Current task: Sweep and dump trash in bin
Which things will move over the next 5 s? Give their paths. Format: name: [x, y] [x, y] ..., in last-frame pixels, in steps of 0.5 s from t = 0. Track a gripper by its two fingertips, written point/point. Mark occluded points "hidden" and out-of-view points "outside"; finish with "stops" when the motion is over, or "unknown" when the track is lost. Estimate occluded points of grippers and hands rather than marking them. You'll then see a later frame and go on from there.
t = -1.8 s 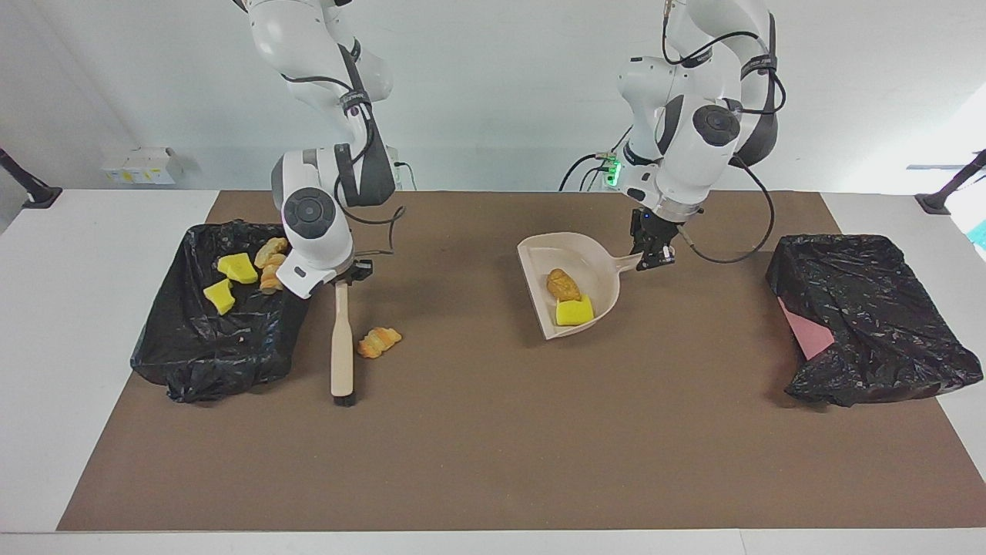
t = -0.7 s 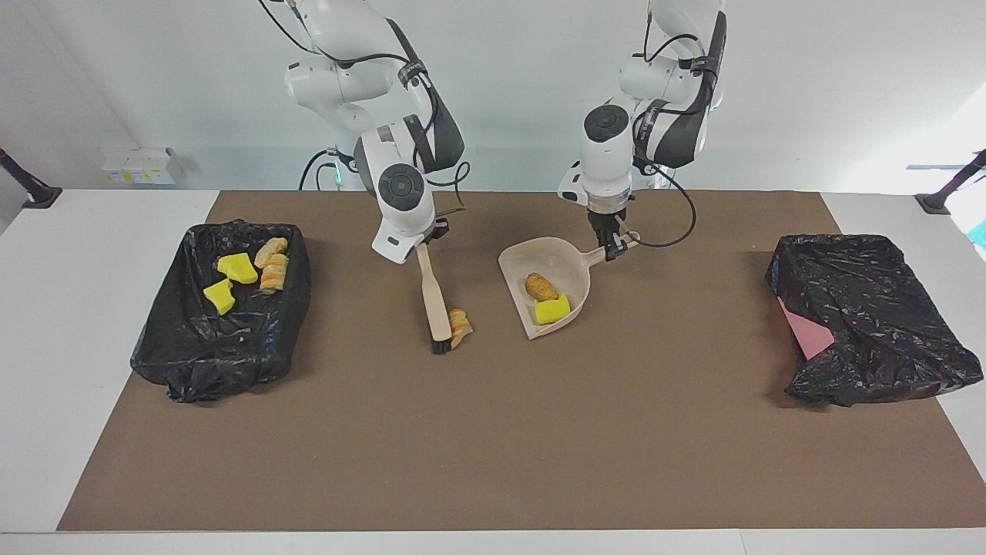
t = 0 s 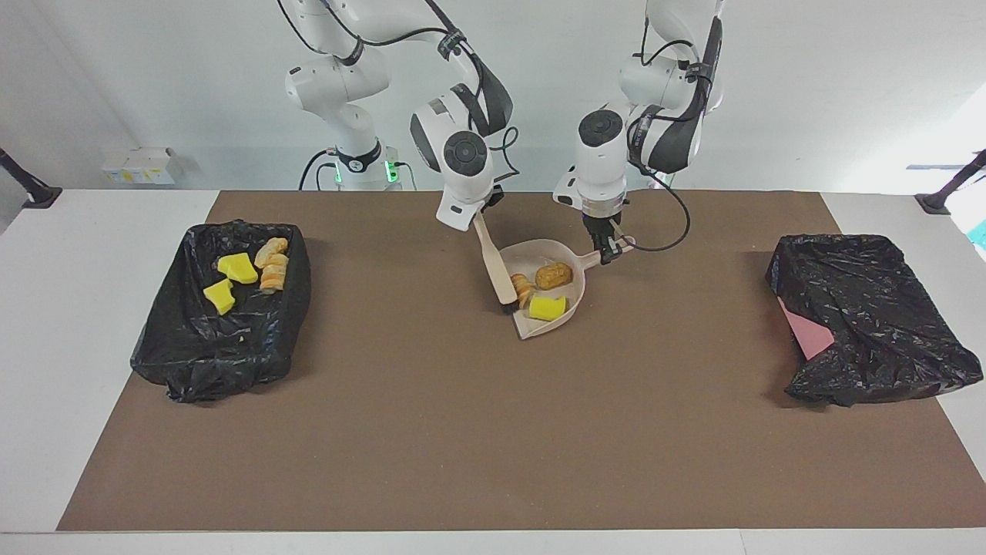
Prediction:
beige hand brush: [495, 261] [502, 247] [496, 226] [507, 214] [521, 205] stops
beige dustpan: [544, 284] [547, 294] [581, 301] [629, 286] [680, 267] [749, 257] [821, 253] [887, 261] [919, 267] [931, 266] [946, 242]
small croissant: [522, 290] [530, 293] [560, 298] [607, 284] [657, 266] [725, 256] [795, 252] [855, 261] [872, 275] [826, 288] [832, 290]
brown oval bread piece: [553, 276] [558, 285] [593, 292] [642, 280] [693, 265] [761, 254] [834, 248] [900, 253] [914, 263] [867, 293] [869, 291]
yellow sponge piece: [547, 308] [547, 317] [584, 325] [633, 312] [685, 295] [755, 283] [828, 276] [891, 283] [918, 293] [916, 304] [903, 307]
robot's left gripper: [600, 254]/[605, 263] [603, 267]/[608, 277] [641, 279]/[647, 290] [696, 268]/[703, 280] [740, 259]/[747, 271] [822, 246]/[830, 257] [904, 232]/[913, 244] [981, 230]/outside outside outside outside
robot's right gripper: [469, 215]/[479, 211] [476, 201]/[487, 197] [482, 179]/[493, 178] [504, 162]/[514, 161] [513, 164]/[523, 164] [514, 169]/[524, 168] [513, 173]/[526, 172] [510, 187]/[544, 187] [478, 196]/[517, 200] [427, 201]/[471, 204] [348, 193]/[397, 200]

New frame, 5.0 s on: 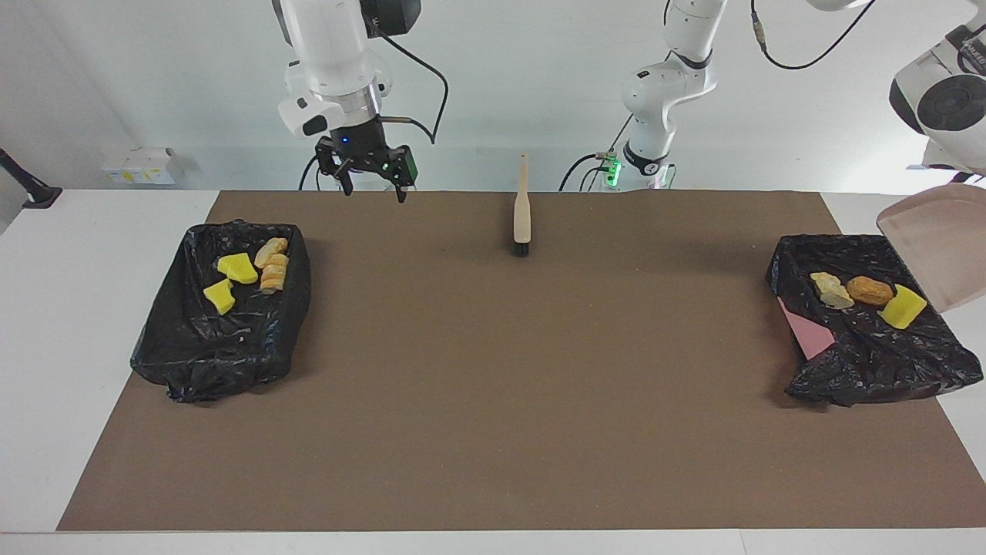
beige dustpan: [947, 242] [893, 244] [790, 259] [736, 275] [675, 289] [610, 302] [568, 325] [542, 344] stops
robot's left gripper: outside [970, 175]/[984, 187] [845, 189]/[860, 198] [762, 203]/[778, 208] [677, 216]/[693, 218] [605, 230]/[621, 232] [556, 262]/[570, 262] [530, 285]/[544, 285] [523, 289]/[549, 288] [567, 304]/[609, 298] [660, 297]/[705, 296]
robot's right gripper: [350, 193]/[399, 200] [298, 181]/[348, 191] [265, 170]/[320, 178] [246, 178]/[301, 184] stops

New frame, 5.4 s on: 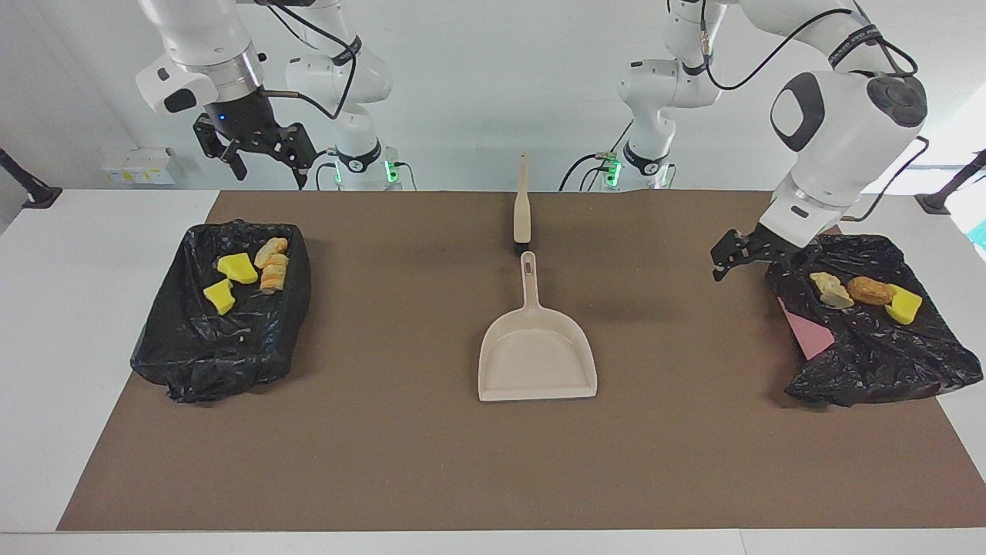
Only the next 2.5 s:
robot's left gripper: [722, 277]/[770, 280] [759, 237]/[811, 240] [763, 210]/[818, 213] [763, 199]/[817, 203] stops

